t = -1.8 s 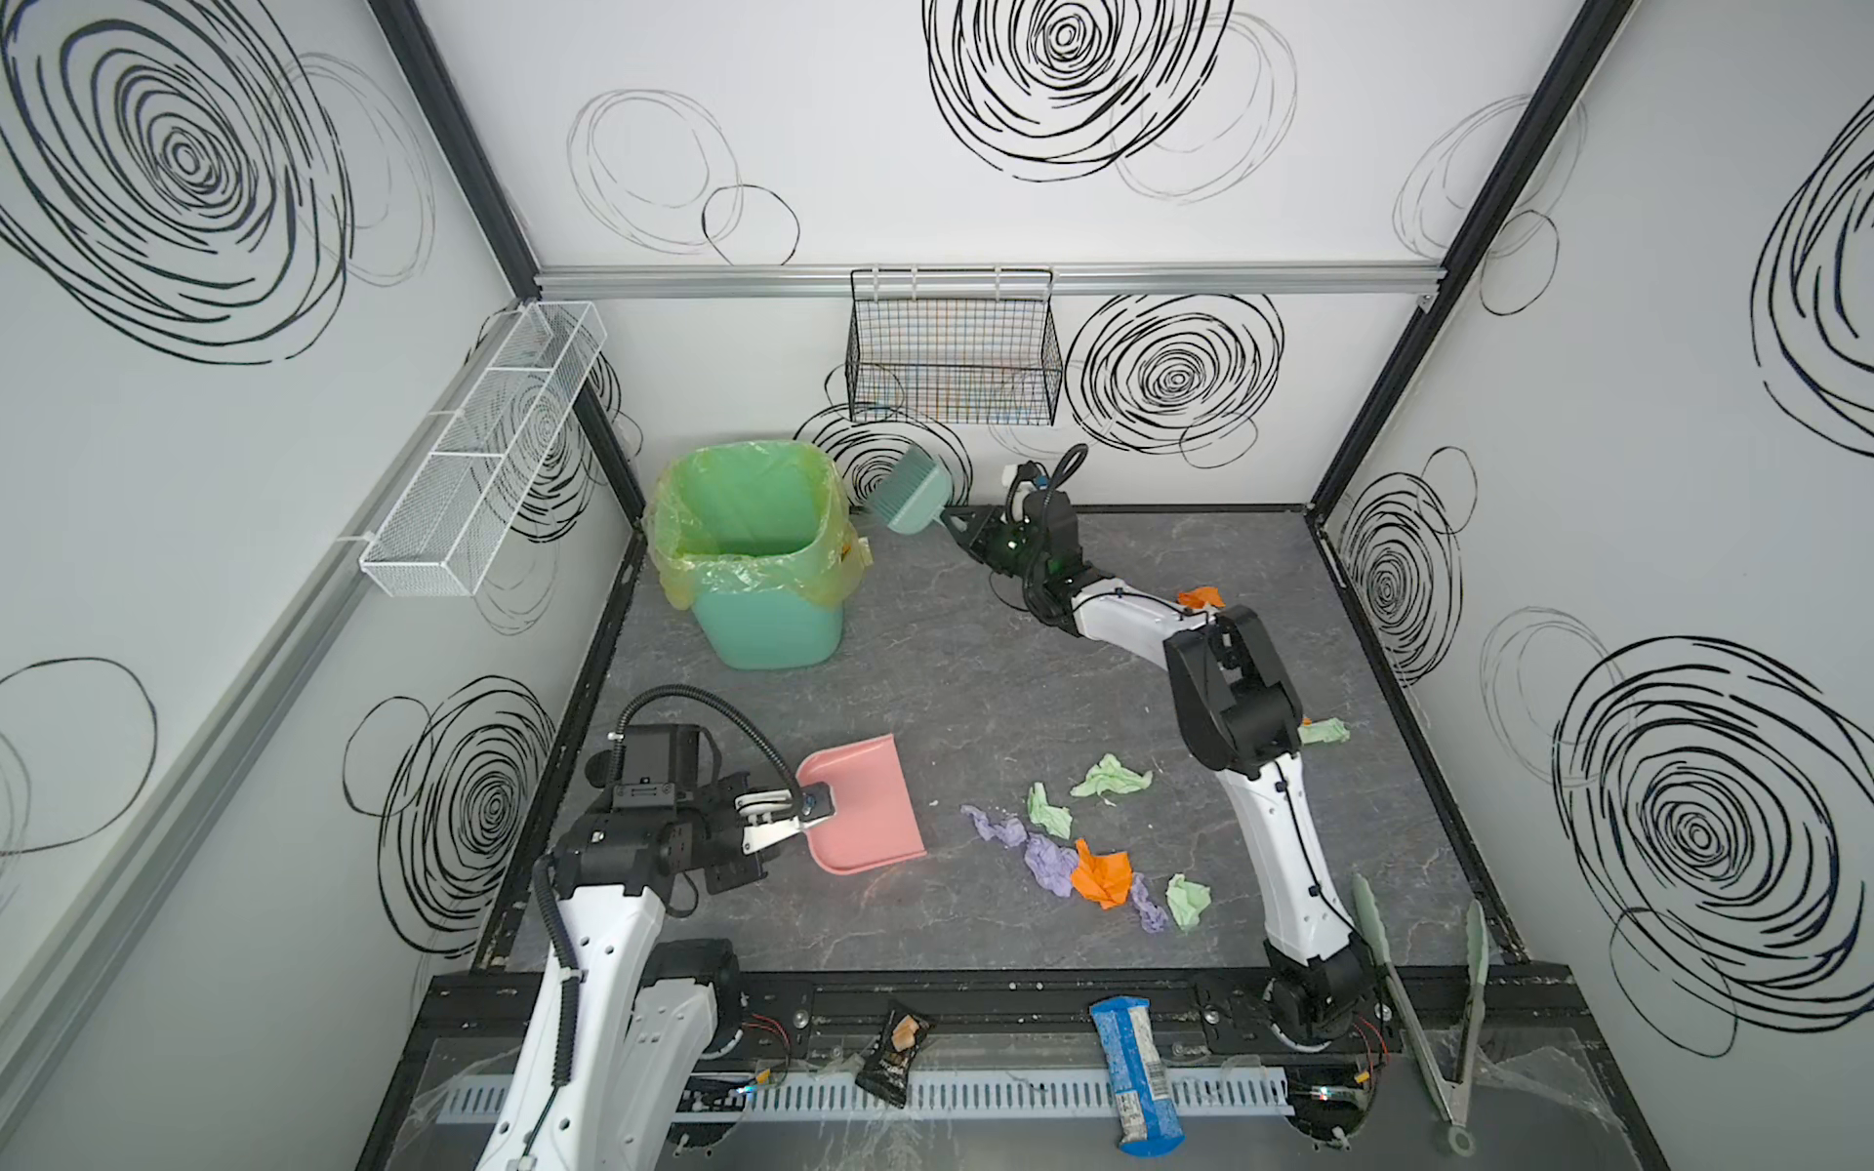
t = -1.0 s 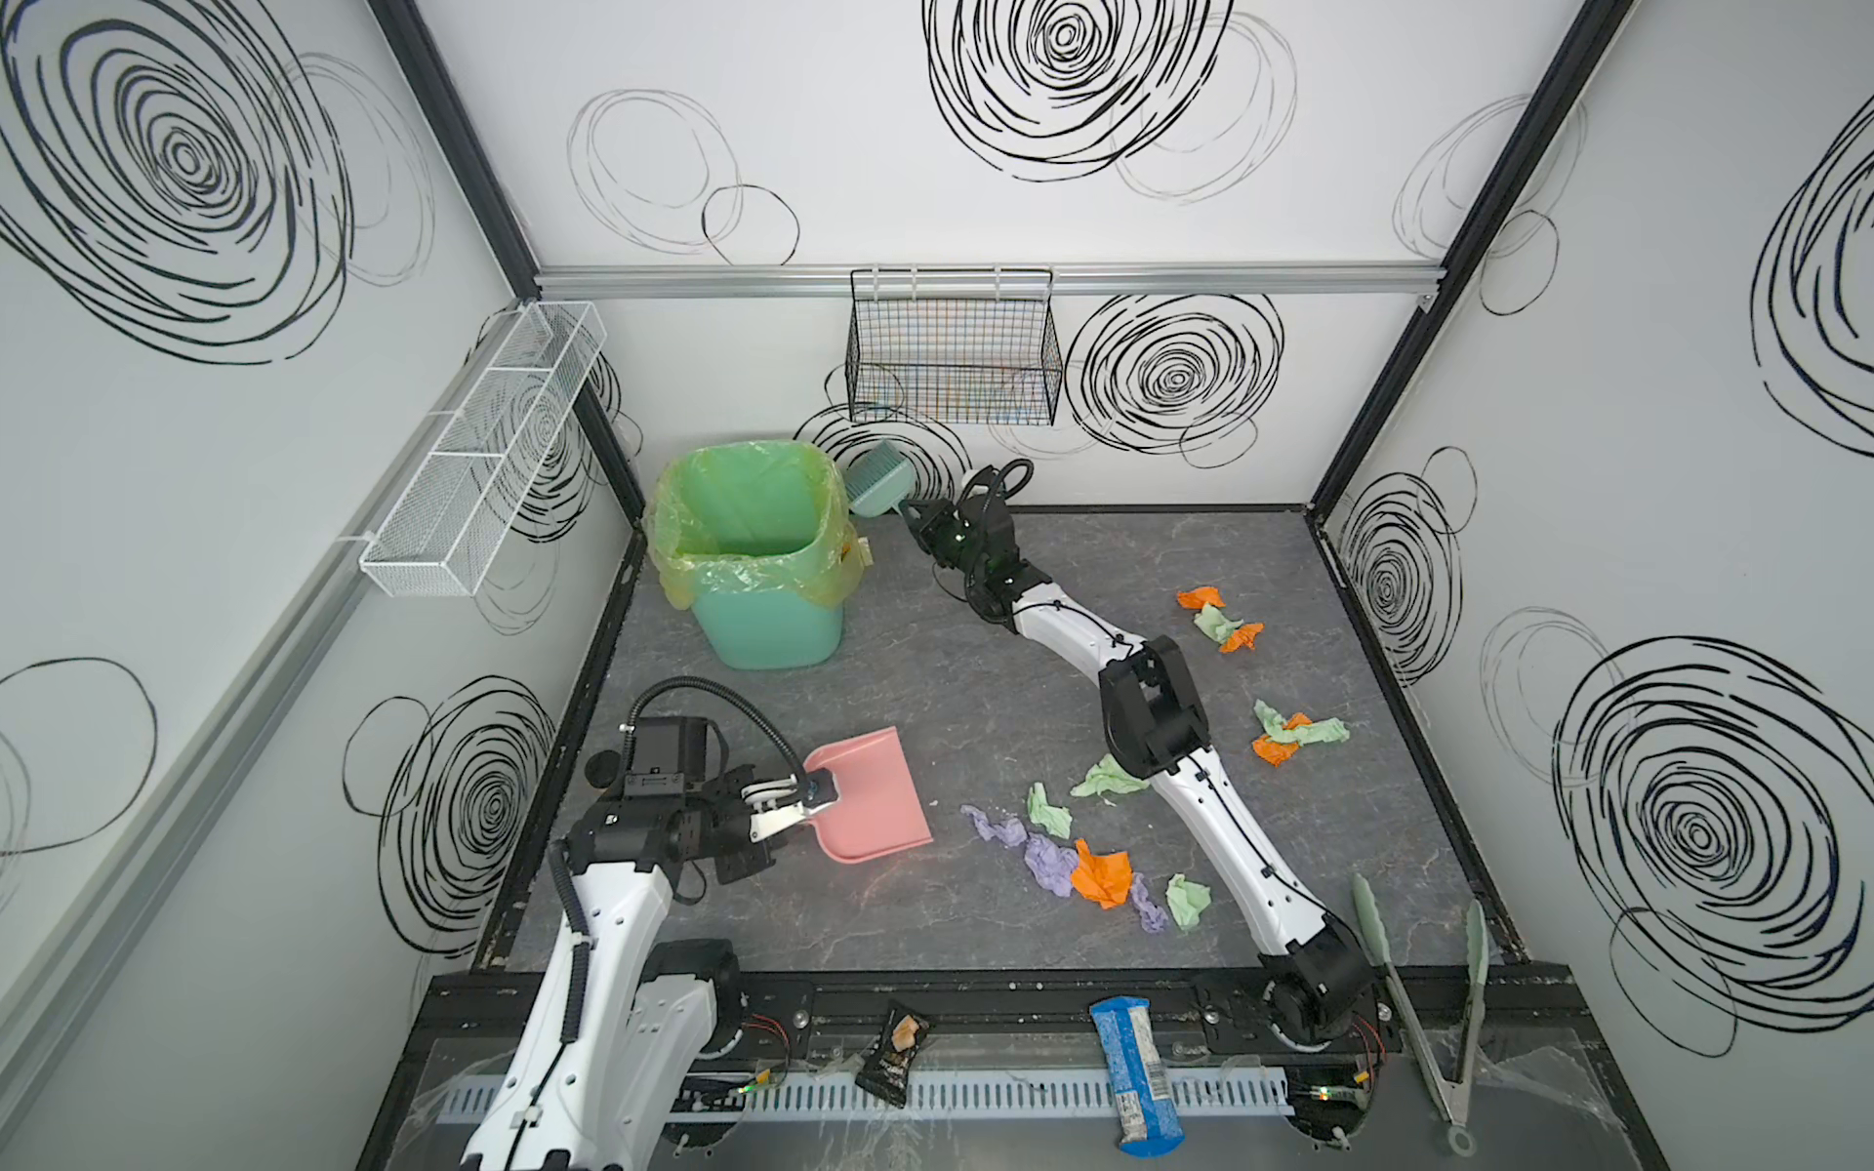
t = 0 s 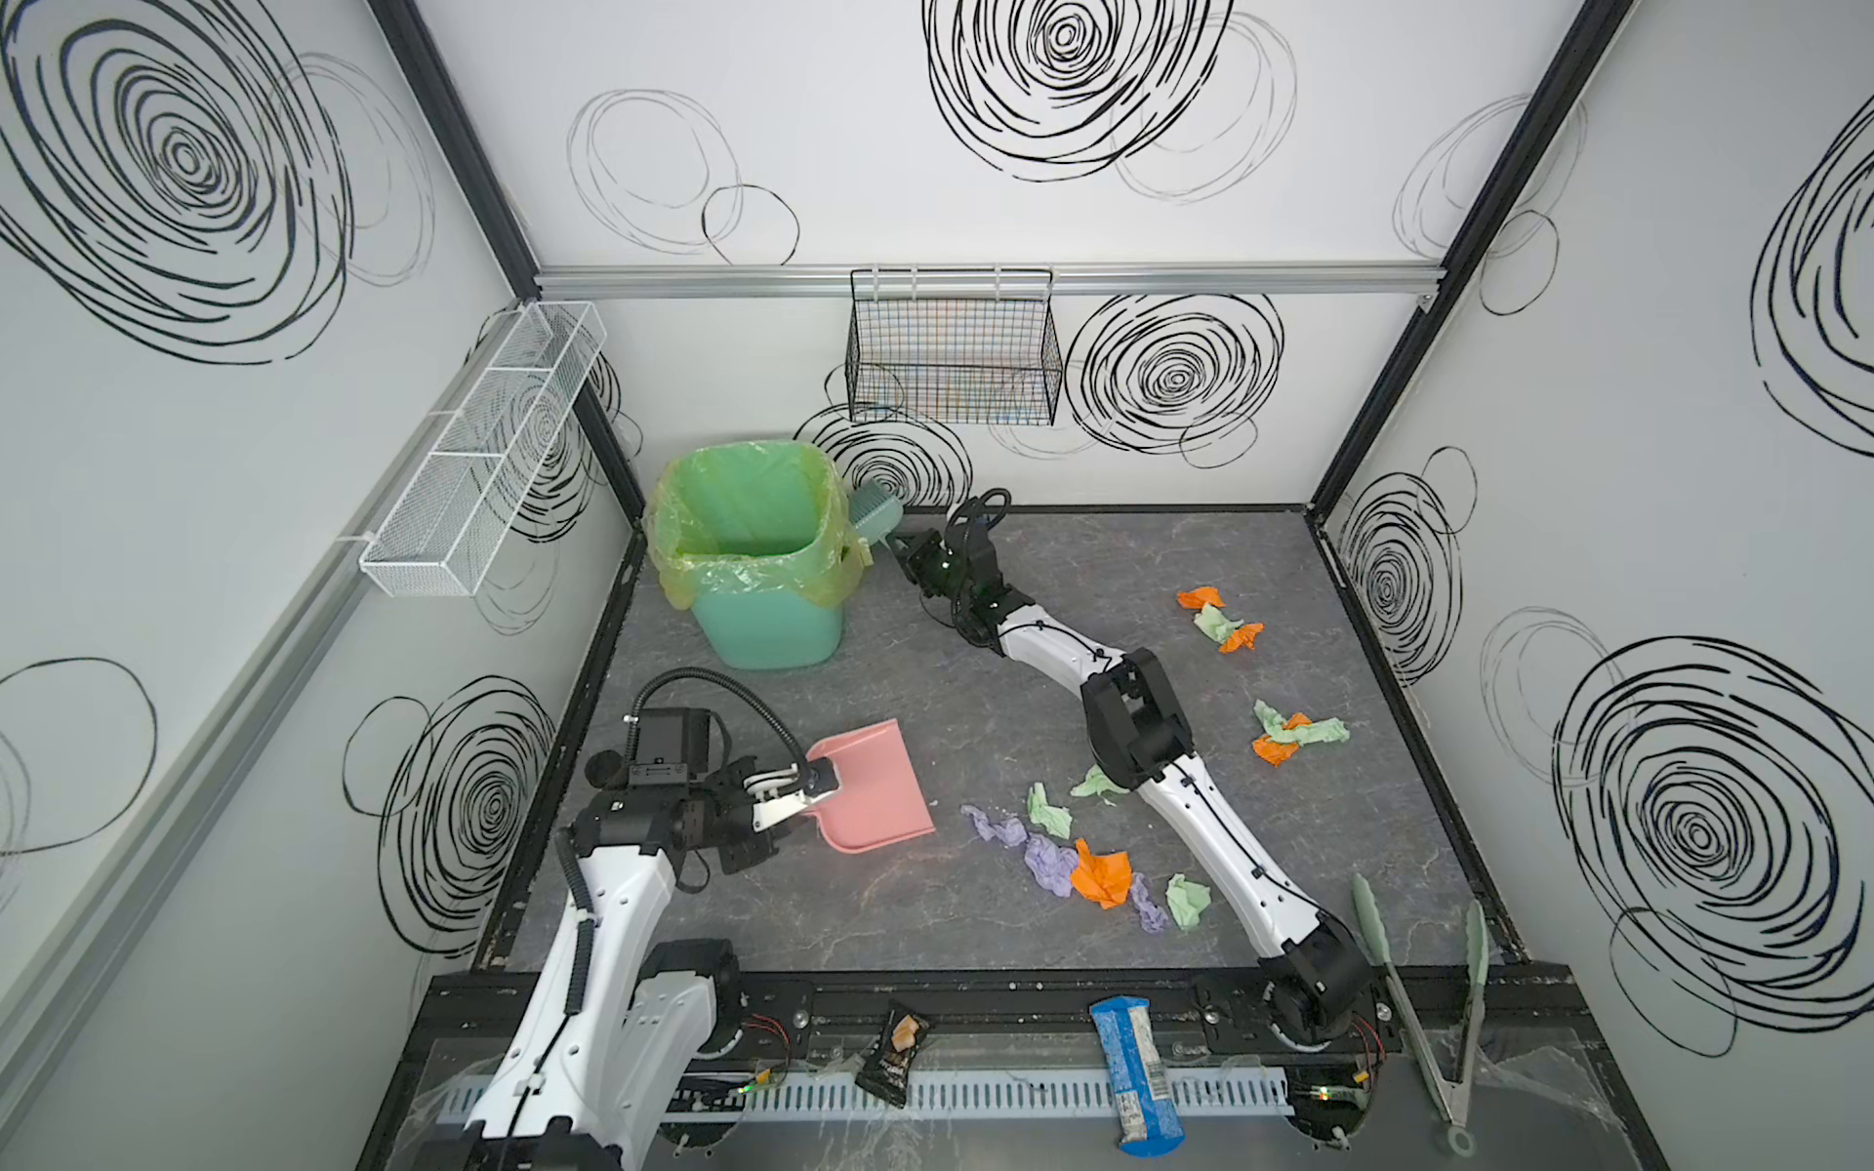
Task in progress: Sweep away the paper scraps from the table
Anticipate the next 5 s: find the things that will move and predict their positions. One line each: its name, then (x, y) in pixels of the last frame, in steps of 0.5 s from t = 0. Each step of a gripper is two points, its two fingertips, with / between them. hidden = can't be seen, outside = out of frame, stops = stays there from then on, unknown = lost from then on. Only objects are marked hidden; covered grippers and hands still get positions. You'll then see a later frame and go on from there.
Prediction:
green hand brush: (881, 518) (877, 535) (911, 553) (1023, 622) (1182, 572) hidden hidden (1124, 749) hidden hidden (1265, 682)
orange paper scrap: hidden hidden (881, 583) (991, 655) (1070, 715) (1086, 729) (1086, 729) hidden hidden (1086, 729) (1086, 729)
orange paper scrap: (1200, 597) (1200, 597) (1200, 597) (1200, 597) (1200, 597) hidden hidden hidden hidden (1104, 703) (1104, 703)
green paper scrap: (1215, 624) (1215, 624) (1215, 624) (1215, 624) (1215, 624) hidden hidden hidden hidden (1127, 729) (1127, 729)
robot's right gripper: (895, 517)/(896, 519) (889, 537)/(890, 539) (925, 538)/(928, 539) (1029, 612)/(1033, 612) (1182, 630)/(1187, 630) (1206, 583)/(1210, 581) (1209, 584)/(1212, 581) (1153, 663)/(1156, 660) (1136, 671)/(1139, 667) (1305, 630)/(1310, 629) (1284, 679)/(1288, 677)

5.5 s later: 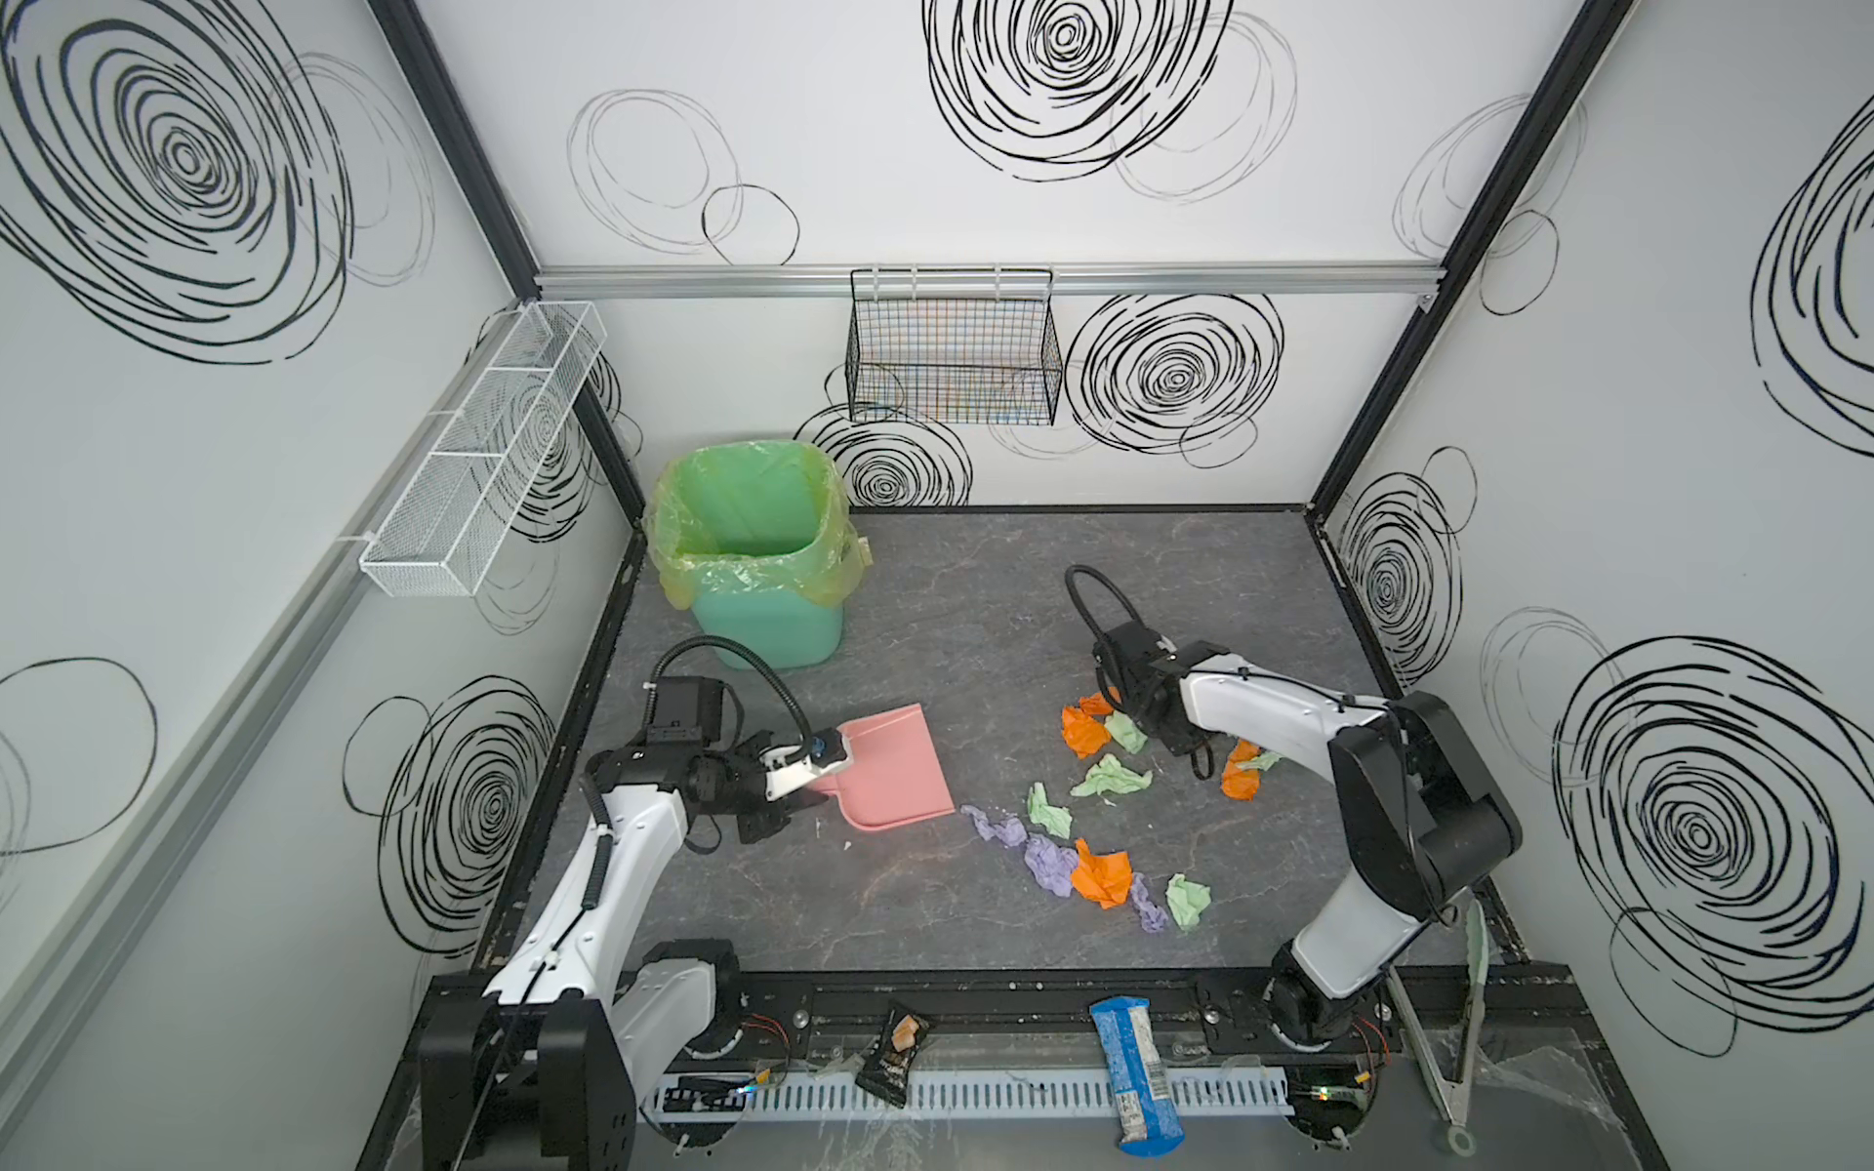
pink dustpan: (884, 767) (884, 764) (884, 764) (883, 770) (881, 775) (879, 773) (884, 793) stops
green hand brush: hidden hidden hidden hidden (1301, 792) (1223, 785) (1132, 757) hidden (1200, 887) (1170, 879) (1118, 821)
orange paper scrap: (1086, 729) (1066, 741) (1066, 741) (1066, 741) (1065, 741) (1061, 741) (1036, 733) (1025, 729) (1025, 729) (1025, 729) (1011, 710)
orange paper scrap: (1104, 703) hidden (1078, 706) (1078, 706) (1078, 706) hidden (1028, 700) (1030, 693) stops
orange paper scrap: (1242, 773) (1236, 787) (1236, 787) (1236, 787) (1228, 789) (1173, 801) (1121, 798) (1101, 796) (1097, 796) (1095, 796) (1065, 760)
large orange paper scrap: (1101, 875) (1101, 875) (1101, 875) (1101, 875) (1101, 875) (1101, 875) (1101, 875) (1101, 875) (1101, 875) (1078, 873) (1037, 871)
green paper scrap: (1127, 729) hidden (1124, 729) (1124, 729) (1124, 729) hidden (1057, 717) stops
green paper scrap: (1110, 779) (1110, 779) (1110, 779) (1110, 779) (1108, 779) (1094, 779) (1054, 777) (1037, 776) (1037, 776) (1037, 776) (1012, 759)
green paper scrap: hidden (1168, 747) (1168, 747) (1168, 747) (1168, 747) hidden (1075, 758) (1077, 758) (1078, 754) stops
green paper scrap: (1259, 761) (1256, 761) (1256, 761) hidden hidden (1186, 787) (1128, 781) hidden hidden hidden hidden
green paper scrap: (1186, 899) (1186, 899) (1186, 899) (1186, 899) (1186, 899) (1186, 899) (1186, 899) (1186, 899) (1186, 899) (1146, 895) (1087, 885)
purple paper scrap: (1051, 864) (1051, 864) (1051, 864) (1051, 864) (1051, 864) (1051, 864) (1051, 864) (1051, 864) (1051, 864) (1034, 852) (1011, 831)
small purple paper scrap: (1148, 908) (1148, 908) (1148, 908) (1148, 908) (1148, 908) (1148, 908) (1148, 908) (1148, 908) (1148, 908) (1121, 909) (1072, 910)
robot's right gripper: (1207, 718)/(1211, 715) (1126, 708)/(1130, 705) (1231, 691)/(1236, 691) (1296, 773)/(1302, 774) (1258, 784)/(1263, 785) (1166, 773)/(1170, 772) (1096, 747)/(1101, 746) (1176, 817)/(1181, 817) (1183, 878)/(1189, 879) (1162, 893)/(1168, 895) (1076, 811)/(1081, 813)

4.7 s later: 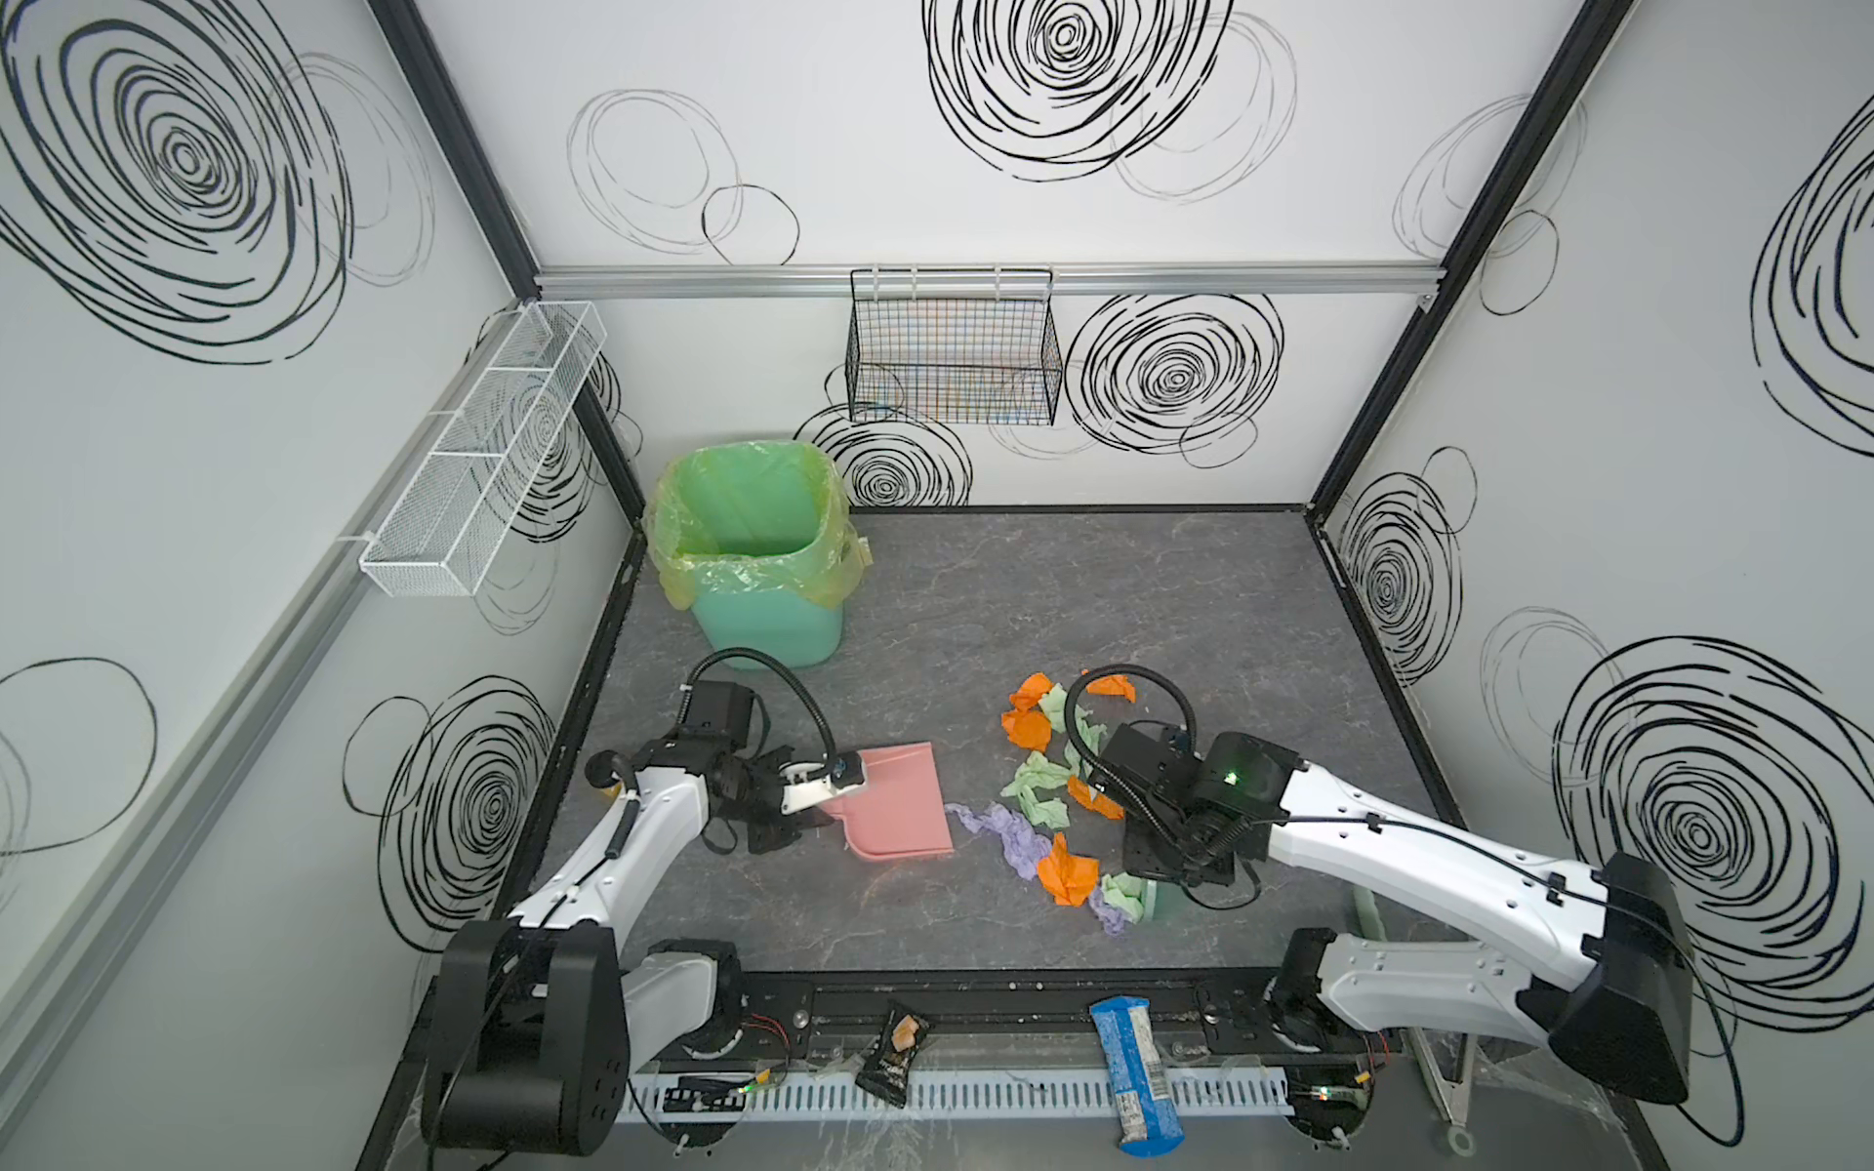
pink dustpan: (890, 802) (879, 800) (869, 795) (867, 793) (866, 792) (865, 787) (869, 773) (883, 769) (900, 767) (926, 770) (941, 768)
green hand brush: (1154, 875) (1094, 785) (1054, 798) (1056, 877) (1056, 848) (1054, 811) hidden hidden (1113, 682) (1045, 713) (971, 719)
orange paper scrap: (1025, 729) (1002, 697) (995, 688) (995, 688) (995, 688) (995, 688) (995, 688) (995, 688) (995, 688) (974, 691) (921, 696)
orange paper scrap: (1031, 691) (1026, 679) (1025, 676) (1025, 676) (1025, 676) (1025, 676) (1025, 676) (1025, 676) (1025, 676) hidden (940, 694)
orange paper scrap: (1095, 796) (1044, 736) (1031, 720) (1031, 720) (1031, 720) (1032, 720) (1036, 720) (1037, 720) (1037, 720) (1011, 736) (966, 754)
large orange paper scrap: (1066, 872) (1017, 870) (1004, 869) (1000, 861) (1003, 827) (1014, 790) (1016, 788) (1016, 787) (1016, 787) (1018, 800) (1026, 814)
green paper scrap: (1057, 706) (1057, 703) (1057, 703) (1057, 703) hidden hidden (1060, 703) (1060, 703) (1060, 703) hidden (957, 729)
green paper scrap: (1037, 776) (995, 748) (984, 741) (984, 741) (979, 737) (973, 732) (975, 732) (975, 732) (975, 732) (972, 738) (942, 761)
green paper scrap: (1043, 811) (1017, 783) (1010, 776) (1009, 773) hidden hidden (1013, 747) (1013, 747) (1013, 747) (1018, 759) (1025, 774)
green paper scrap: (1078, 752) (1068, 734) (1068, 742) hidden hidden hidden (1075, 738) (1075, 738) (1075, 738) (1066, 758) (1082, 790)
green paper scrap: (1124, 893) (1062, 879) (1045, 875) hidden hidden hidden (1066, 776) (1066, 776) (1066, 776) (1063, 792) (1067, 820)
purple paper scrap: (984, 820) (970, 804) (966, 799) (965, 797) (958, 785) (949, 772) (951, 770) (952, 769) (952, 767) (949, 778) (925, 799)
purple paper scrap: (1025, 846) (1002, 821) (995, 814) (991, 808) (983, 790) (978, 773) (978, 773) (978, 773) (978, 773) (978, 779) (964, 790)
small purple paper scrap: (1107, 910) (1049, 910) (1034, 910) (1031, 908) hidden hidden (1063, 802) (1063, 802) (1063, 802) (1061, 820) (1063, 846)
robot's left gripper: (826, 799)/(829, 821) (817, 799)/(819, 821) (802, 793)/(804, 815) (800, 793)/(803, 815) (800, 792)/(803, 814) (797, 789)/(801, 810) (801, 772)/(805, 793) (813, 762)/(817, 783) (838, 764)/(841, 785) (866, 768)/(869, 789) (883, 759)/(886, 780)
robot's right gripper: (1130, 869)/(1135, 871) (1072, 780)/(1077, 782) (1070, 780)/(1075, 779) (1060, 895)/(1063, 892) (1061, 835)/(1064, 832) (1047, 782)/(1050, 779) (1157, 608)/(1162, 607) (1154, 646)/(1159, 645) (1094, 663)/(1098, 662) (1030, 696)/(1034, 695) (977, 703)/(982, 701)

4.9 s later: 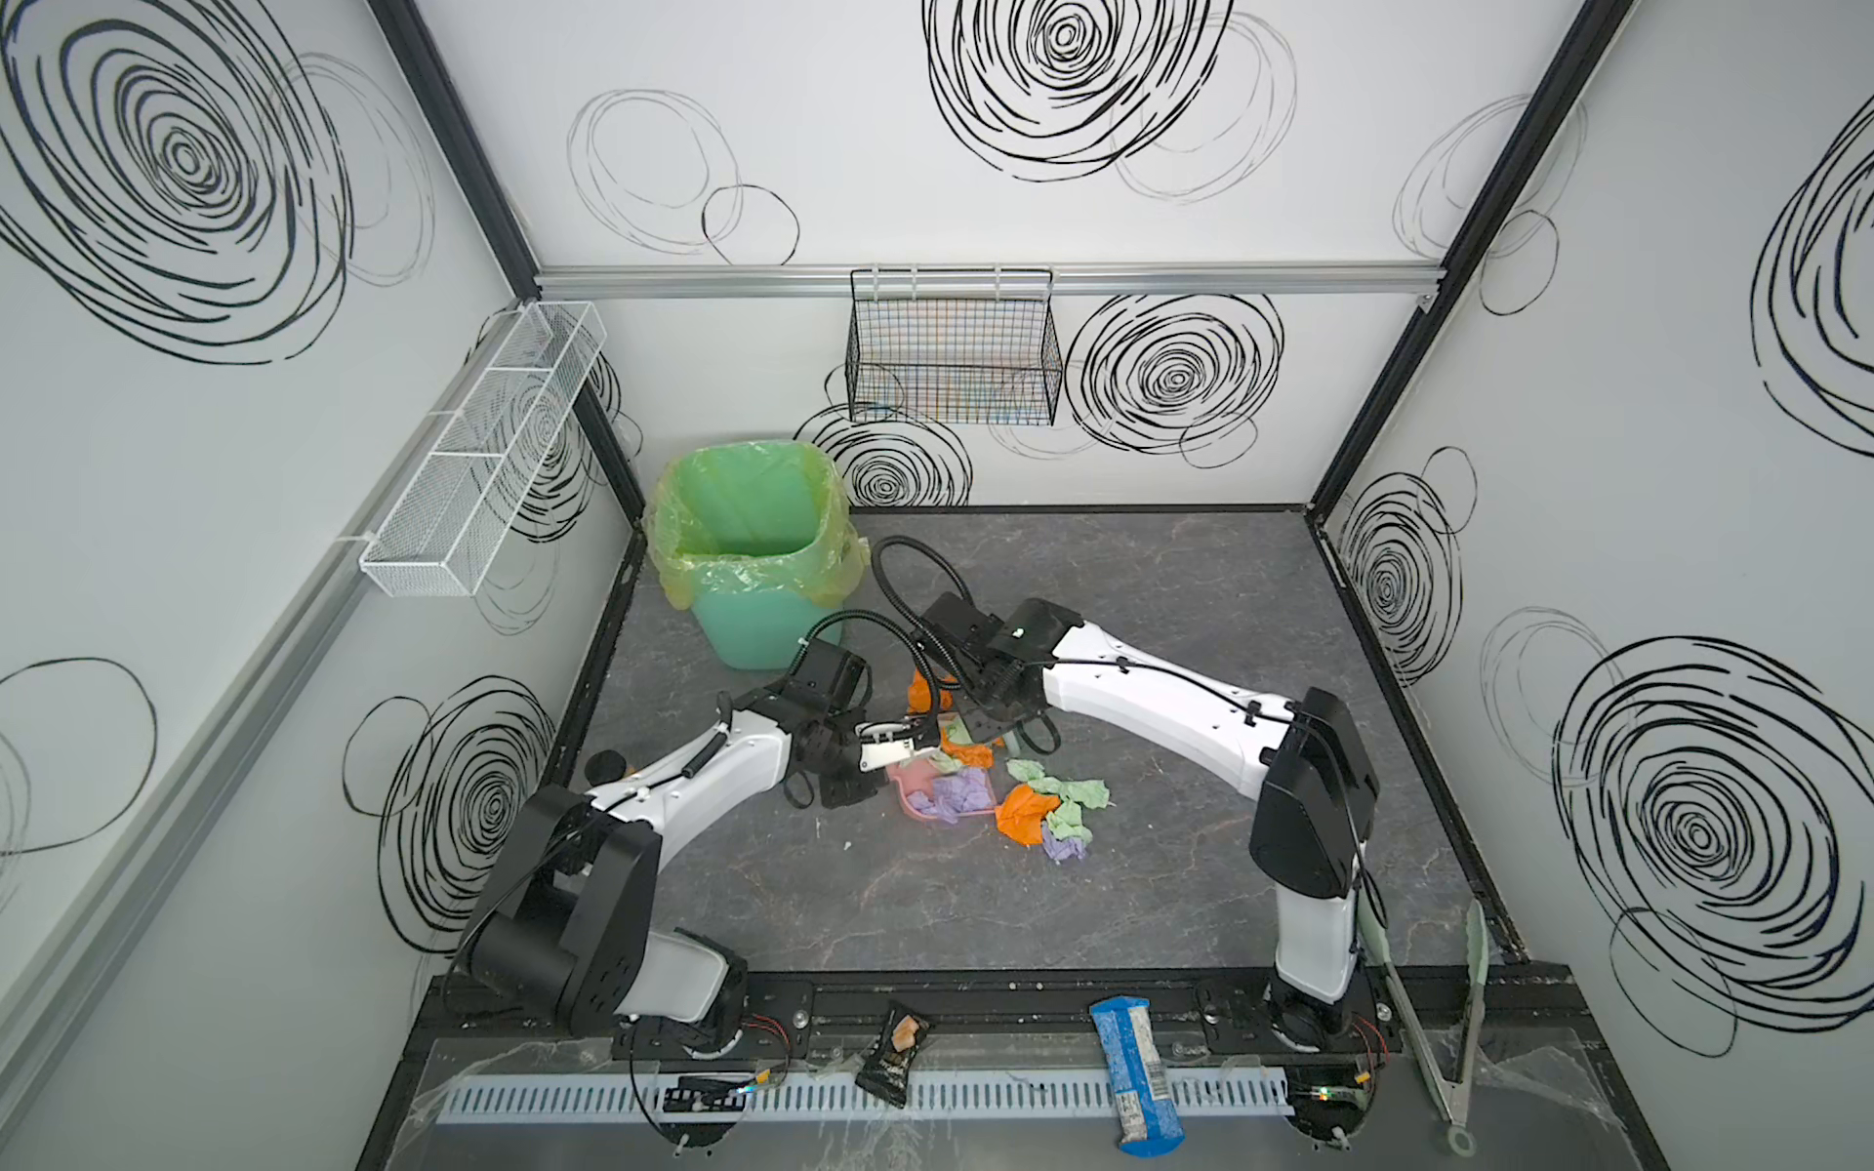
pink dustpan: (940, 770) (946, 761) (946, 742) (946, 707) (926, 682) (887, 639) (837, 594) (785, 550) (737, 508) (706, 474) (708, 488)
green hand brush: (972, 717) (966, 726) hidden (1162, 667) (1152, 693) (1141, 704) (1135, 713) (1131, 722) stops
orange paper scrap: (922, 694) (917, 703) (926, 689) (931, 678) (906, 659) (859, 620) (807, 581) (754, 543) (709, 506) (694, 477) hidden
orange paper scrap: hidden hidden (978, 716) (978, 681) (955, 656) (919, 615) (867, 571) (813, 527) (764, 485) (735, 454) hidden
orange paper scrap: (969, 752) (955, 761) (950, 745) (944, 710) (917, 685) (878, 644) (829, 599) (778, 554) (734, 512) (714, 480) hidden
green paper scrap: (957, 729) hidden (948, 716) (943, 678) (917, 653) (878, 609) (827, 567) (774, 525) (728, 485) (706, 451) hidden
green paper scrap: (946, 761) (925, 761) (924, 757) (917, 722) (889, 699) (849, 661) (801, 618) (751, 574) (707, 532) (682, 501) (743, 524)
purple paper scrap: (925, 799) (922, 796) (957, 783) (955, 746) (927, 723) (889, 685) (840, 639) (788, 593) (741, 549) (714, 512) hidden
purple paper scrap: (966, 790) (955, 790) (989, 768) (987, 728) (964, 705) (927, 662) (878, 616) (826, 570) (779, 527) (753, 501) hidden
robot's left gripper: (881, 761)/(884, 782) (888, 756)/(892, 777) (891, 747)/(895, 767) (882, 711)/(887, 732) (851, 687)/(856, 710) (807, 653)/(815, 677) (768, 614)/(776, 637) (711, 566)/(719, 588) (661, 518)/(670, 539) (639, 478)/(647, 500) (657, 458)/(658, 482)
robot's right gripper: (986, 703)/(990, 702) (962, 714)/(966, 712) (1025, 661)/(1030, 659) (1152, 680)/(1158, 681) (1157, 720)/(1162, 720) (1147, 718)/(1151, 718) (1137, 718)/(1142, 718) stops

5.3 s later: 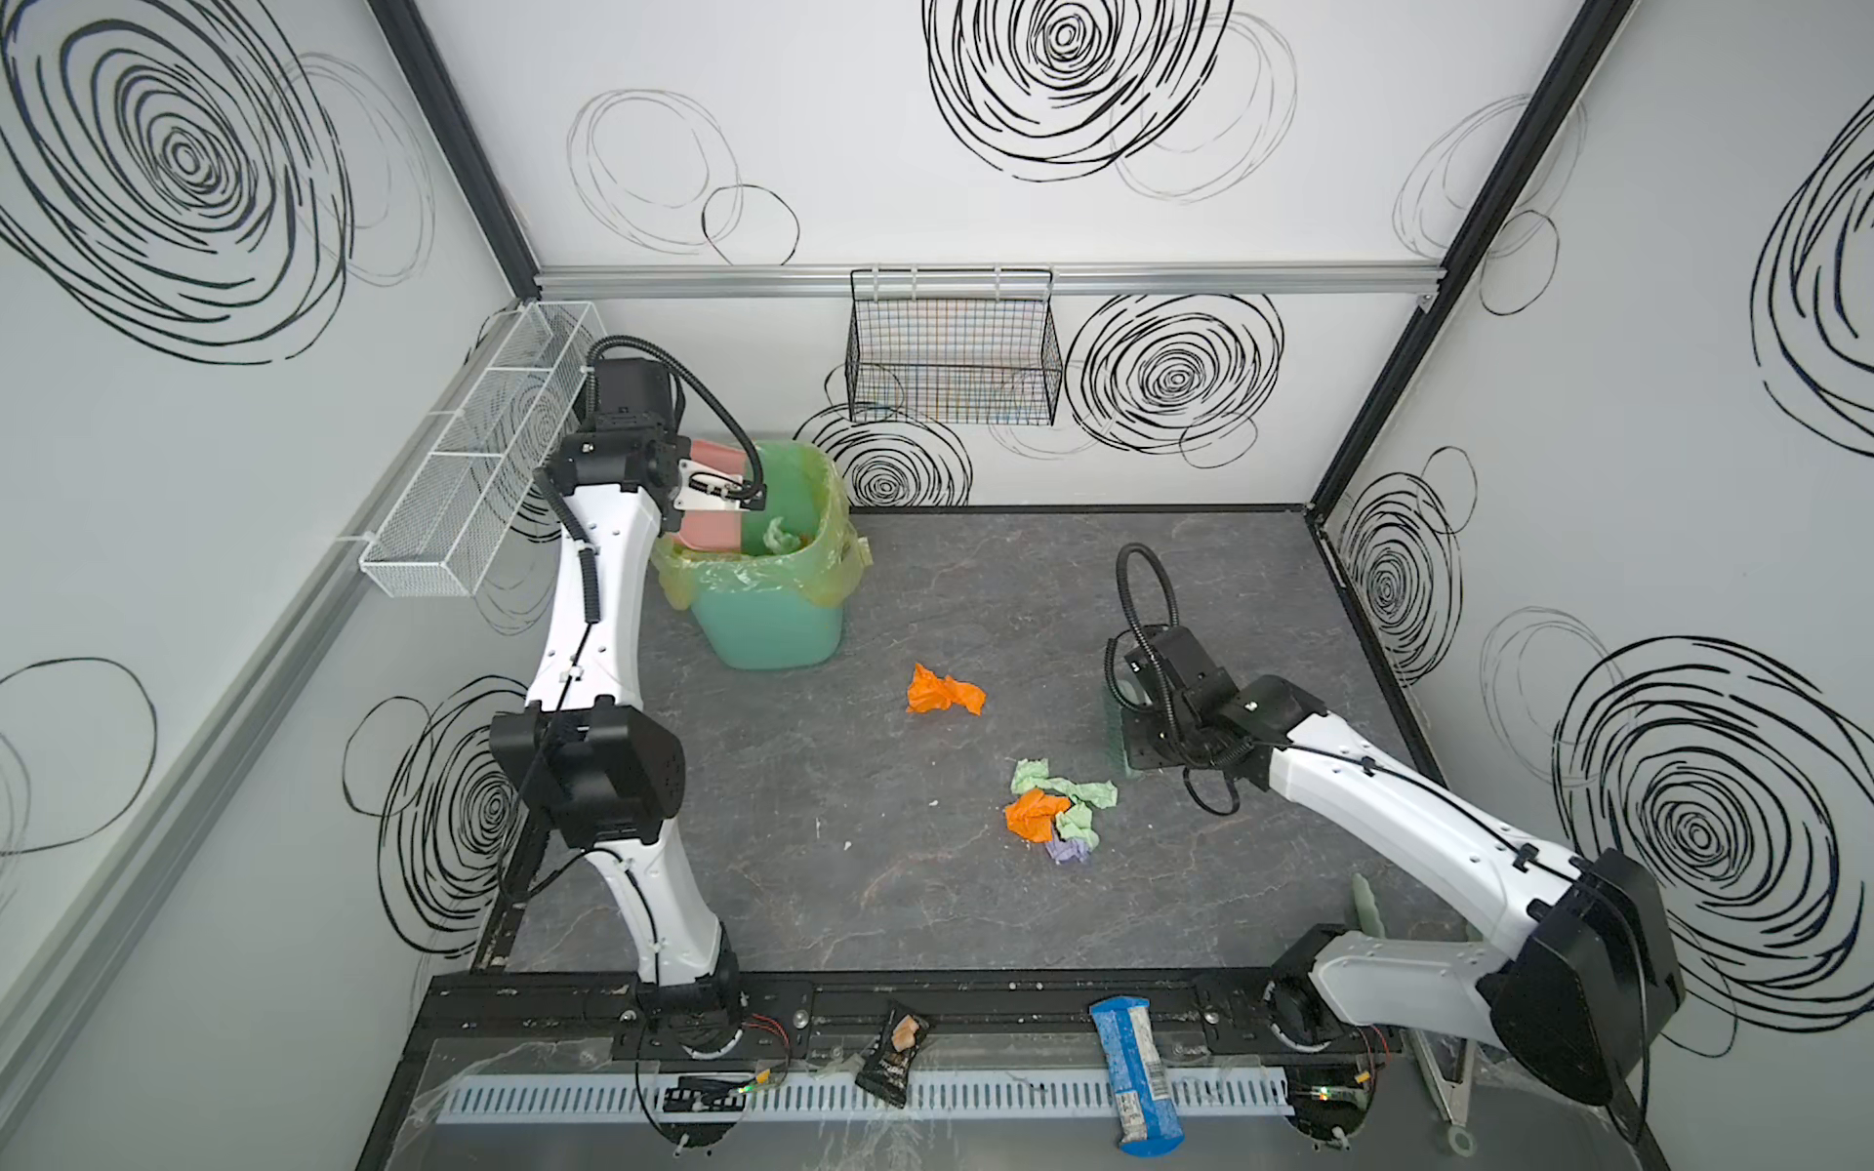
pink dustpan: (709, 495) (697, 410) (785, 598) (841, 727) (855, 764) (866, 761) (882, 761) stops
green hand brush: (1127, 729) (1127, 729) (1069, 631) (980, 592) (932, 641) (985, 710) (1034, 749) (1038, 797) (1034, 856) (1052, 832) (1042, 798)
orange paper scrap: (943, 694) (943, 694) (943, 694) (943, 694) (965, 705) hidden hidden (1070, 747) (1029, 747) (1025, 739) (1026, 727)
robot's left gripper: (658, 474)/(656, 496) (626, 401)/(626, 427) (690, 581)/(698, 608) (774, 759)/(782, 782) (783, 776)/(791, 798) (794, 773)/(800, 794) (822, 767)/(827, 789) stops
robot's right gripper: (1130, 730)/(1135, 730) (1130, 730)/(1135, 729) (1124, 653)/(1129, 654) (993, 582)/(995, 584) (941, 622)/(942, 625) (1007, 712)/(1009, 714) (1085, 705)/(1087, 707) (1062, 821)/(1064, 819) (1051, 859)/(1054, 855) (1057, 818)/(1061, 815) (1041, 780)/(1045, 777)

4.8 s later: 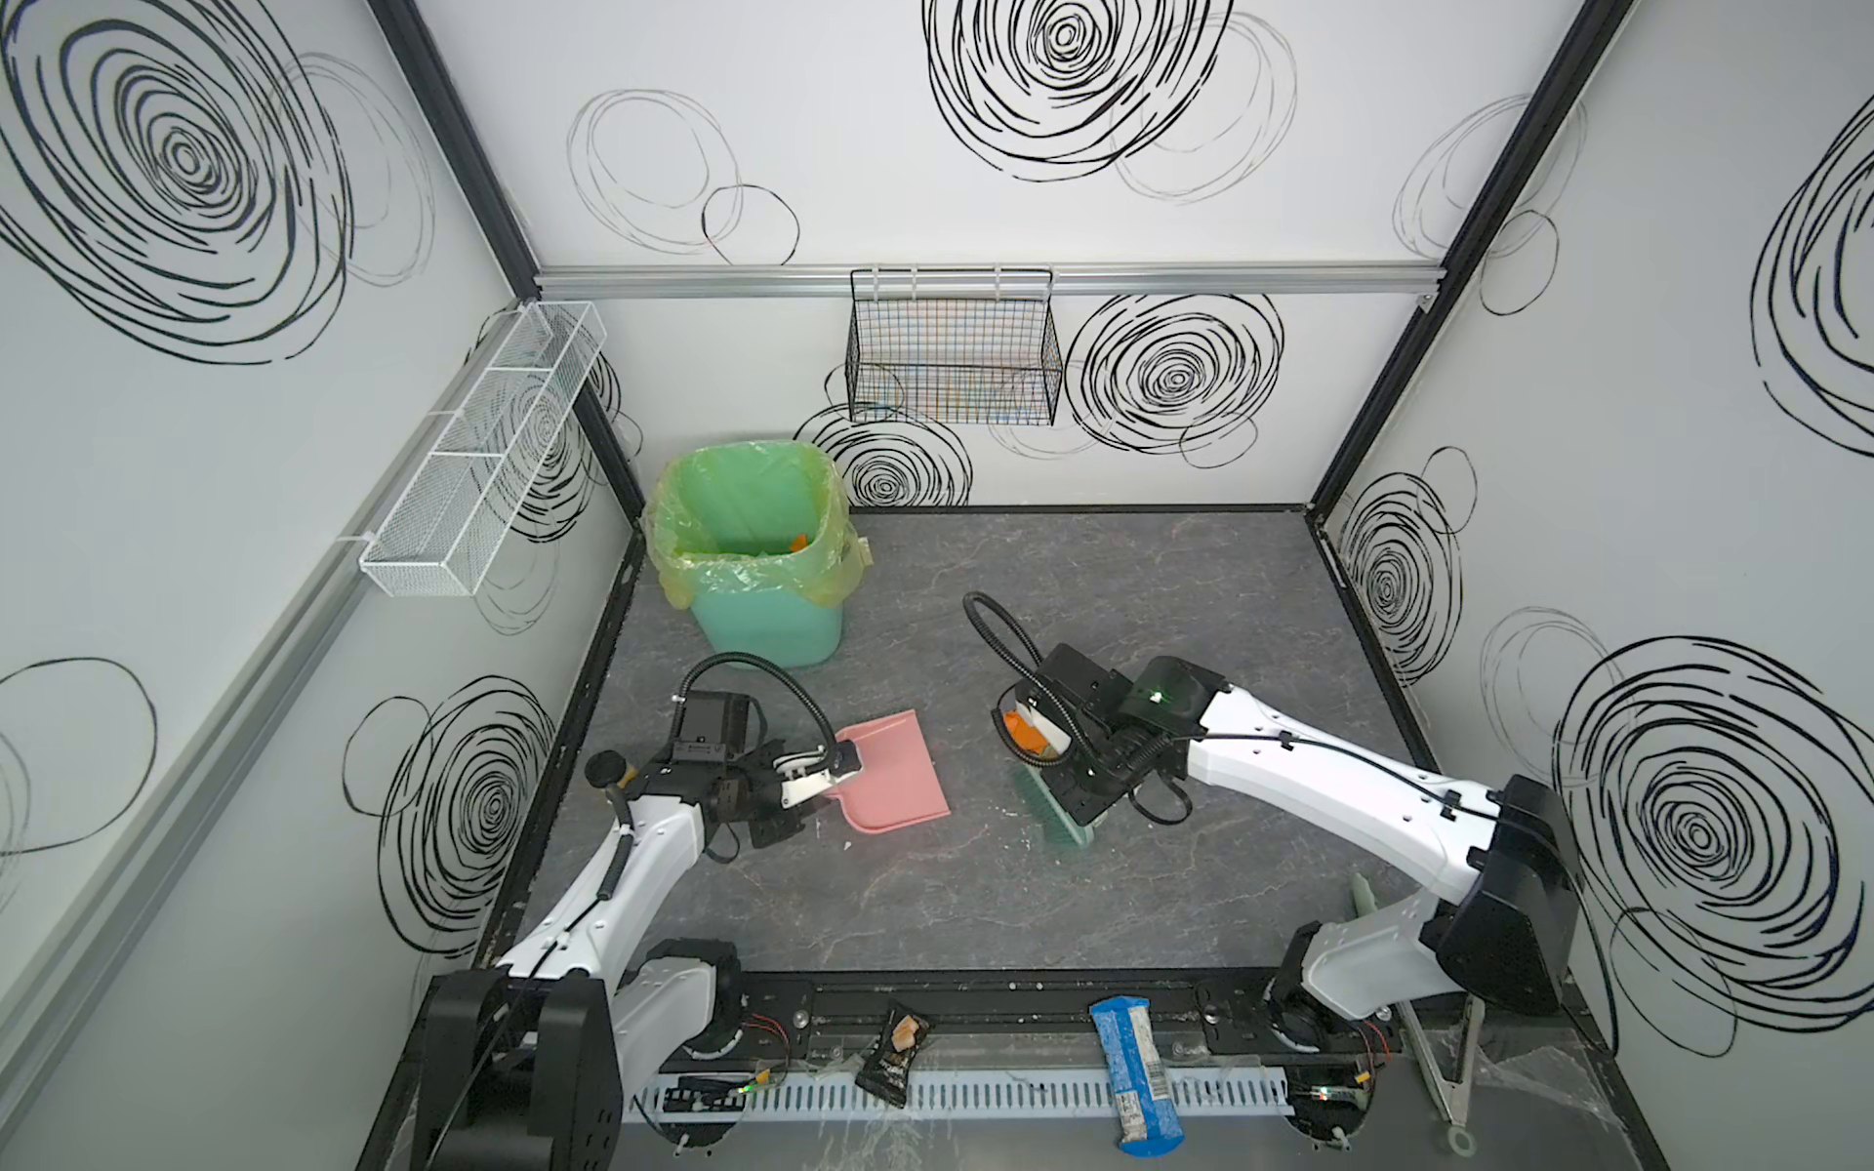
pink dustpan: (887, 773) (893, 766) (917, 738) (940, 729) (960, 745) (970, 754) (976, 762) (981, 763) (962, 755) (919, 752) (876, 758)
green hand brush: (1054, 805) (1042, 768) (1192, 624) (1195, 732) (1183, 784) (1098, 779) (1035, 763) (1017, 744) (1074, 691) (1060, 635) (952, 606)
orange paper scrap: (1025, 729) (1028, 723) (1028, 723) (1028, 723) (1028, 723) hidden hidden (960, 662) stops
large orange paper scrap: hidden hidden (1051, 770) (1051, 770) (1049, 770) (1031, 771) (989, 773) (960, 772) (944, 765) (903, 764) (861, 770)
green paper scrap: hidden hidden (1060, 738) (1060, 738) (1060, 738) hidden hidden hidden (1031, 694) stops
green paper scrap: hidden hidden (1110, 776) (1110, 776) (1110, 776) hidden hidden (985, 767) (983, 756) (943, 745) (899, 749)
green paper scrap: hidden (1081, 799) (1081, 796) (1081, 796) (1081, 797) (1074, 803) (1028, 802) (988, 787) (990, 778) (955, 768) (911, 770)
small purple paper scrap: hidden hidden (1063, 811) (1063, 811) (1062, 811) (1055, 814) (1033, 831) stops
robot's left gripper: (819, 780)/(825, 801) (828, 768)/(832, 789) (859, 726)/(859, 748) (889, 708)/(887, 729) (908, 722)/(905, 743) (918, 732)/(915, 752) (921, 741)/(918, 761) (927, 744)/(925, 764) (904, 748)/(903, 768) (856, 745)/(858, 765) (812, 763)/(816, 783)
robot's right gripper: (1054, 791)/(1058, 788) (1026, 778)/(1030, 774) (1200, 646)/(1206, 646) (1216, 741)/(1221, 742) (1157, 773)/(1162, 773) (1082, 777)/(1087, 776) (1027, 763)/(1032, 763) (1014, 748)/(1019, 748) (1106, 678)/(1111, 678) (1061, 598)/(1066, 599) (974, 588)/(977, 590)

